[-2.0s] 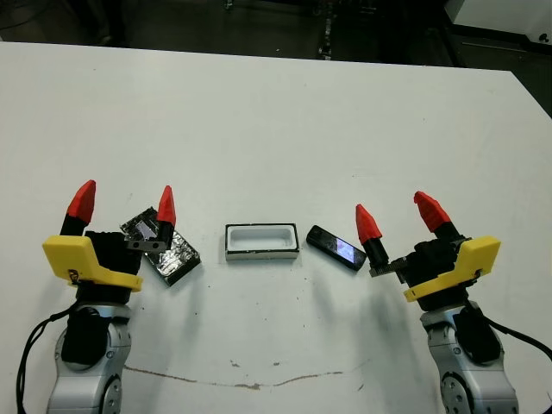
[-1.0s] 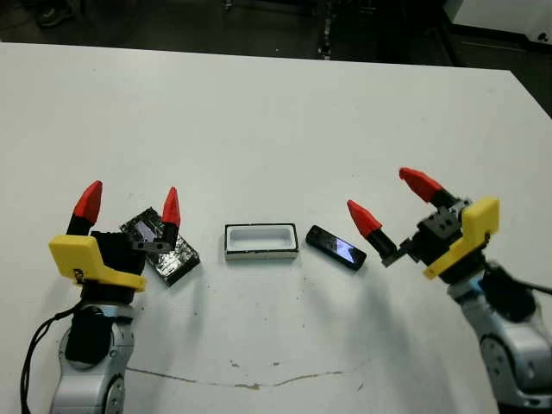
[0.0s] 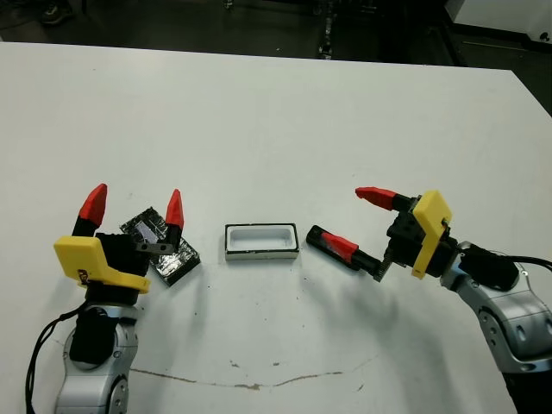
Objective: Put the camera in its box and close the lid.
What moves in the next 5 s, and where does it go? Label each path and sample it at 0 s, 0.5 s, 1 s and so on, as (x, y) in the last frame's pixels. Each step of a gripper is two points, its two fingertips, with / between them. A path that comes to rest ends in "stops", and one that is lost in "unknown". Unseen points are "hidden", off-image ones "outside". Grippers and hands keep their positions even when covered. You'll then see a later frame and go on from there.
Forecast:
small black camera: (336, 248) (336, 248) (336, 248) (337, 246) (338, 244) (339, 243) (340, 209) (309, 195) (284, 216) (272, 230) (267, 234)
right gripper: (322, 234)/(355, 191) (321, 250)/(351, 207) (322, 255)/(351, 214) (325, 251)/(344, 223) (327, 247)/(338, 231) (328, 247)/(337, 230) (330, 213)/(337, 197) (301, 201)/(305, 183) (277, 224)/(277, 205) (266, 238)/(264, 219) (260, 242)/(258, 223)

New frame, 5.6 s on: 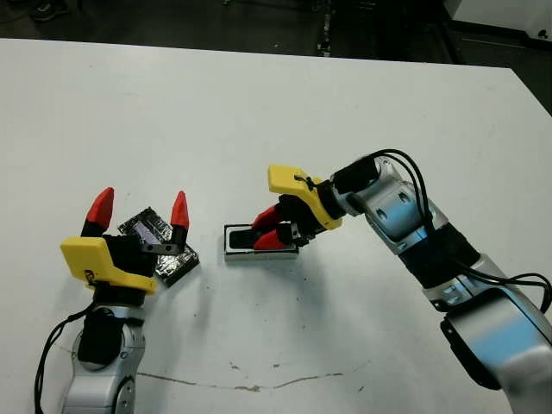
left gripper: (112, 188)/(182, 191) (111, 189)/(182, 193) (110, 190)/(182, 193) (110, 191)/(181, 193) (112, 191)/(182, 193) (112, 191)/(182, 193) (113, 191)/(183, 193) (113, 191)/(183, 193) (112, 191)/(182, 193) (111, 191)/(182, 193) (137, 147)/(174, 190)
right gripper: (254, 248)/(252, 228) (246, 250)/(243, 222) (249, 234)/(245, 190) (273, 184)/(283, 127) (289, 156)/(317, 113) (284, 181)/(300, 155) (278, 206)/(283, 198) (292, 204)/(294, 200) (310, 196)/(313, 192) (329, 188)/(332, 184) (351, 189)/(355, 185)

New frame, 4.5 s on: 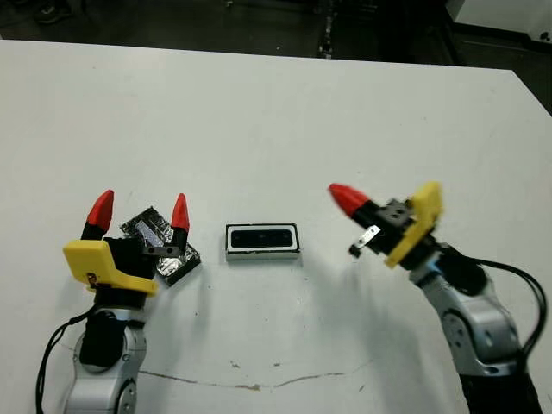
black box lid: (160, 246) (160, 246) (160, 246) (160, 246) (160, 246) (160, 246) (160, 246) (160, 246) (165, 246) (168, 237) (171, 223)
left gripper: (111, 191)/(182, 193) (137, 147)/(174, 190) (163, 130)/(163, 202) (185, 205)/(144, 259) (190, 211)/(141, 259) (194, 216)/(138, 259) (191, 219)/(137, 263) (187, 222)/(139, 265) (179, 229)/(148, 263) (176, 220)/(156, 254) (177, 204)/(165, 243)
right gripper: (329, 188)/(332, 184) (351, 189)/(355, 185) (369, 191)/(373, 186) (366, 191)/(370, 187) (362, 194)/(366, 190) (358, 197)/(362, 192) (357, 197)/(361, 193) (356, 198)/(361, 193) (356, 198)/(360, 194) (354, 200)/(358, 195) (351, 201)/(356, 197)

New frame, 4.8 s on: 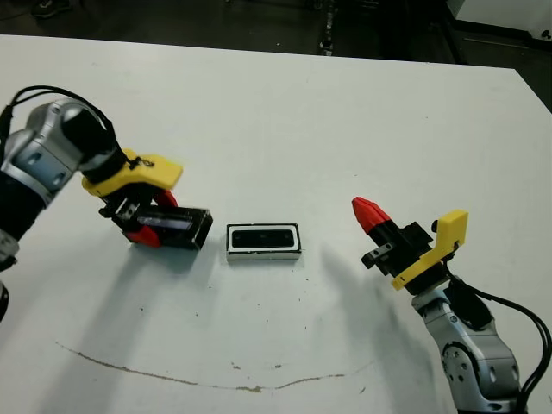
black box lid: (169, 227) (174, 216) (206, 224) (216, 225) (225, 226) (228, 227) (235, 229) (237, 231) (240, 233) (244, 234) (247, 235)
left gripper: (177, 208)/(160, 246) (178, 199)/(173, 238) (205, 207)/(207, 247) (213, 208)/(219, 248) (221, 209)/(230, 248) (224, 210)/(233, 249) (233, 210)/(240, 250) (235, 212)/(243, 252) (237, 213)/(247, 254) (242, 214)/(250, 255) (245, 215)/(254, 255)

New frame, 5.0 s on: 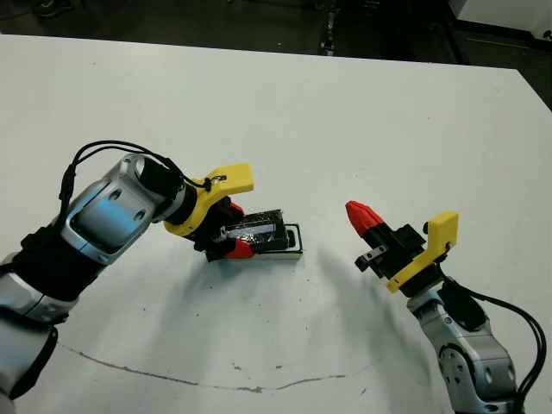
black box lid: (247, 235) (252, 234) (257, 234) (264, 236) (268, 237) (267, 238) stops
left gripper: (245, 215)/(254, 255) (250, 214)/(259, 254) (256, 214)/(265, 254) (265, 216)/(273, 255) (273, 216)/(279, 259) (282, 216)/(287, 271) (288, 216)/(292, 279) (290, 211)/(294, 272) (287, 204)/(290, 262) (272, 198)/(277, 258) (252, 186)/(262, 248)

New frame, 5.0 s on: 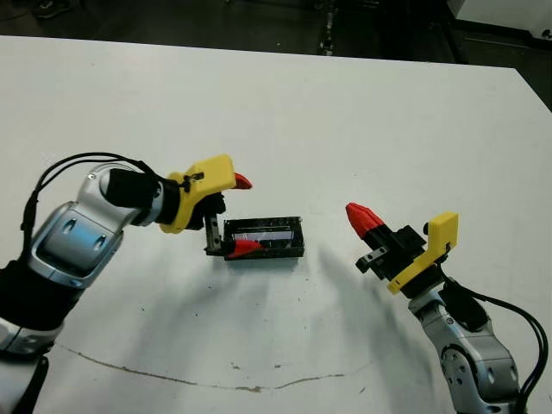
left gripper: (252, 186)/(262, 248) (241, 158)/(273, 197) (266, 173)/(290, 190) (286, 198)/(293, 206) (280, 205)/(284, 209) (276, 206)/(280, 210) (281, 205)/(284, 209) (289, 206)/(292, 210) (272, 212)/(275, 216) (185, 175)/(190, 178) (131, 162)/(137, 164)
right gripper: (346, 206)/(350, 203) (345, 207)/(349, 203) (347, 206)/(351, 202) (350, 204)/(355, 200) (352, 204)/(357, 201) (353, 204)/(358, 201) (358, 202)/(363, 198) (364, 198)/(369, 195) (364, 199)/(370, 196) (371, 195)/(376, 192) (384, 188)/(390, 186)

